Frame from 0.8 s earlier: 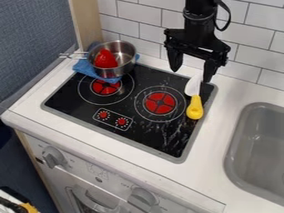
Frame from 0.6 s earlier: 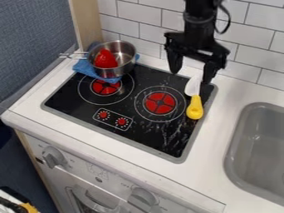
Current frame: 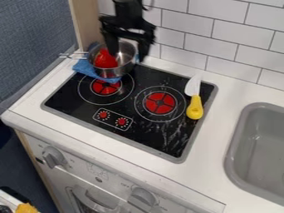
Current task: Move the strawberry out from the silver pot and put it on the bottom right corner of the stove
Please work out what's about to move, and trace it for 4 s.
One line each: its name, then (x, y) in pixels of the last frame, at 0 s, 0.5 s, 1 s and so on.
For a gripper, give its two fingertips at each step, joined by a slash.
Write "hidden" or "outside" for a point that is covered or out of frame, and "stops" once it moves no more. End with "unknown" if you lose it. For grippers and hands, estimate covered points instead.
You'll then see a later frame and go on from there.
red strawberry: (106, 60) (106, 61) (106, 61) (107, 60) (108, 48) (128, 64) (153, 109) (169, 130) (179, 142)
black robot gripper: (113, 55)/(142, 62) (100, 53)/(126, 60) (98, 56)/(124, 64) (96, 59)/(122, 65) (96, 44)/(120, 50) (115, 60)/(139, 66) (141, 102)/(166, 112) (157, 125)/(182, 136) (167, 140)/(191, 150)

